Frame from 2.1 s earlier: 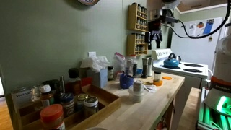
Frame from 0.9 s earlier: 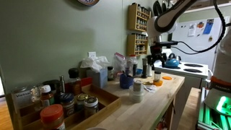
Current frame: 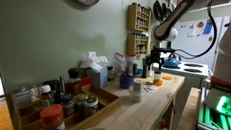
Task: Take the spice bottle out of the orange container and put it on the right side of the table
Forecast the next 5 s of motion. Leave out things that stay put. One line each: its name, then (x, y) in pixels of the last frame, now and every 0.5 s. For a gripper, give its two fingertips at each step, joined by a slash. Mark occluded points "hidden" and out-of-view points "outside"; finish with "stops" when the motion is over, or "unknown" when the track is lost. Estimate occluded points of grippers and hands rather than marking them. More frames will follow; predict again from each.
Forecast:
glass spice bottle with black cap: (157, 77) (157, 77) (157, 77) (158, 72) (160, 67) (159, 68) (158, 70) (157, 70) (157, 70) (158, 70) (160, 68)
gripper: (159, 70)/(150, 70) (162, 71)/(153, 72) (160, 74)/(155, 74) (159, 70)/(154, 71) (163, 63)/(157, 64) (161, 64)/(156, 65) (161, 67)/(156, 67) (159, 66)/(155, 66) (160, 66)/(156, 66) (161, 66)/(158, 66) (163, 65)/(160, 65)

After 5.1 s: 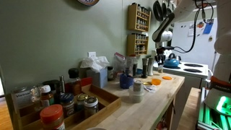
glass spice bottle with black cap: (161, 68) (159, 68) (158, 68) (159, 67) (158, 67) (156, 67) (155, 66) (152, 67) stops
gripper: (163, 65)/(160, 65) (161, 66)/(157, 66) (161, 65)/(157, 66) (162, 64)/(157, 65) (161, 64)/(156, 64) (161, 64)/(156, 64) (157, 64)/(153, 64) (155, 65)/(151, 64) (154, 64)/(150, 64) (154, 65)/(150, 64) (157, 64)/(150, 62)

